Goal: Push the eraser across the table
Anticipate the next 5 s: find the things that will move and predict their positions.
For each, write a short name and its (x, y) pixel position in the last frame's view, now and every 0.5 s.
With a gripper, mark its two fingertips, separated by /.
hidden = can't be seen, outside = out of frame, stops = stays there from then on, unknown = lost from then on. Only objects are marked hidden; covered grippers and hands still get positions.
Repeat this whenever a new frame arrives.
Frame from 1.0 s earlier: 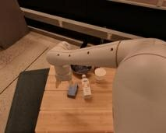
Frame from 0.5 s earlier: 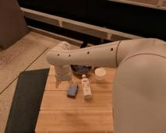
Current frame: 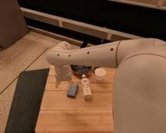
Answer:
robot's right gripper: (58, 88)/(74, 86) (58, 88)/(74, 86) (60, 88)/(73, 87) (65, 87)/(68, 87) (72, 81)/(74, 81) (75, 77)/(77, 77) (78, 74)/(79, 74) (82, 64)/(83, 64) (90, 61)/(91, 61) (93, 60)/(93, 60) (94, 60)/(95, 60)

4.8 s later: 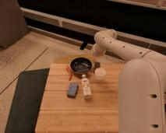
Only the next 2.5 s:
black eraser: (97, 68) (97, 68) (97, 68) (97, 68) (97, 67) (97, 64)
robot's right gripper: (93, 60)/(94, 60) (95, 59)/(96, 59) (98, 67)/(99, 67) (97, 69)/(98, 69) (97, 73)/(98, 73) (95, 63)/(96, 63)

